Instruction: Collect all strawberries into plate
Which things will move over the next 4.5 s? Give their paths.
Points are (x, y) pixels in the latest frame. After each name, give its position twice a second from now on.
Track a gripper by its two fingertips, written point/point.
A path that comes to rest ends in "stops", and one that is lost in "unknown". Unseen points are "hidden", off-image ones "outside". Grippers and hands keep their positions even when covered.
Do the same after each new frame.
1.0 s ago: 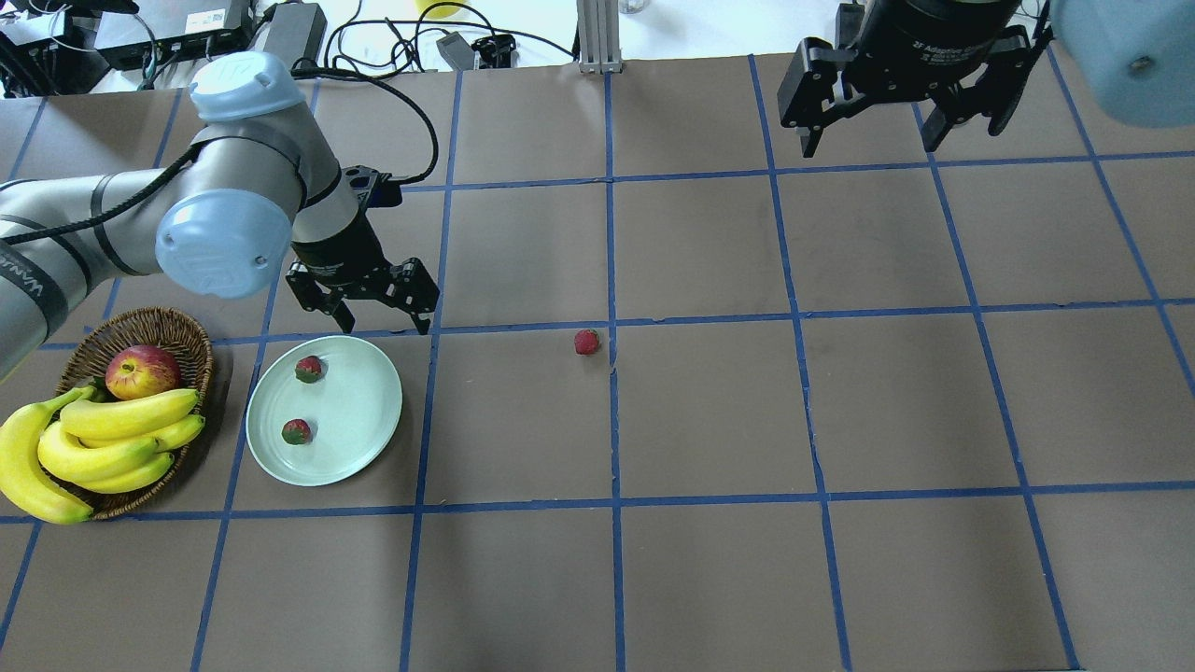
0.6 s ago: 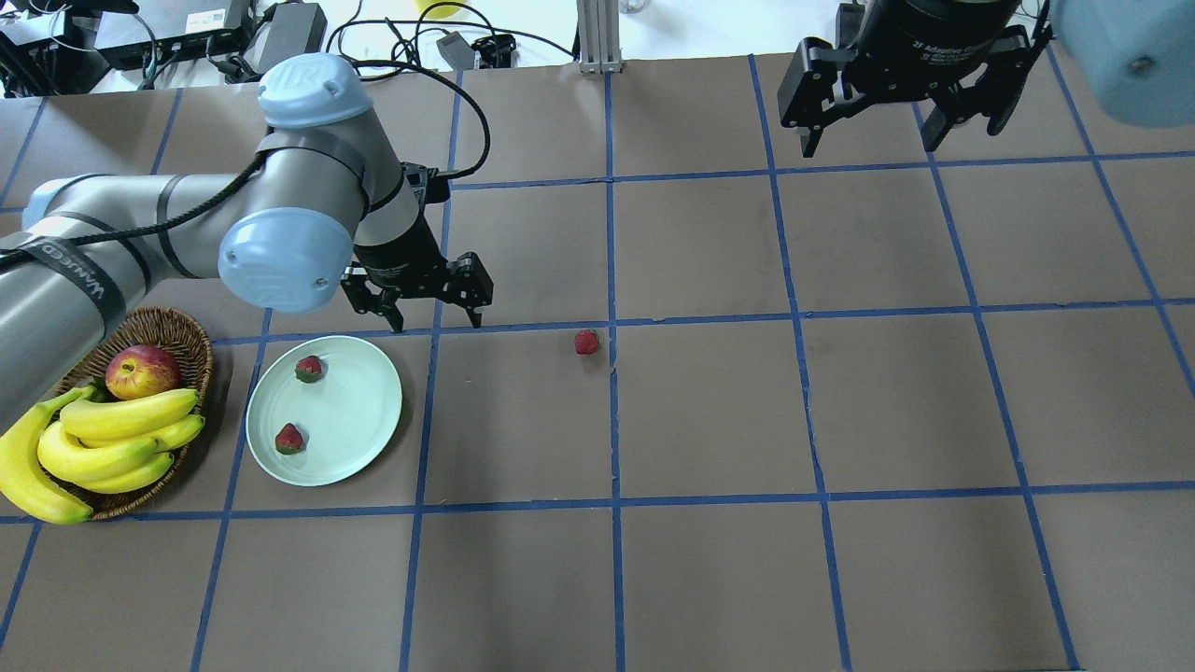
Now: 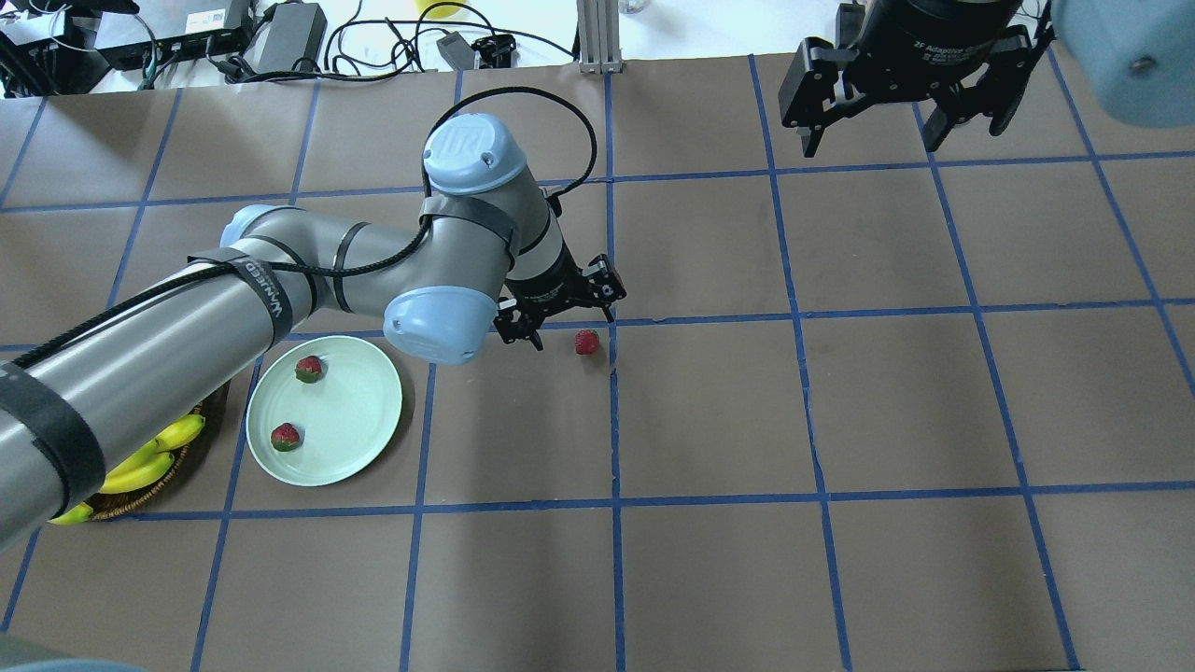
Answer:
red strawberry: (586, 342) (586, 342) (564, 329) (538, 315) (477, 313) (356, 332) (339, 358) (325, 381) stops
robot's left gripper: (540, 341)/(604, 315) (563, 352)/(618, 327) (578, 352)/(609, 338) (561, 332)/(584, 326) (476, 313)/(500, 313) (353, 339)/(378, 338) (323, 367)/(363, 364) (277, 314)/(351, 313) (252, 217)/(339, 219) (230, 198)/(329, 202)

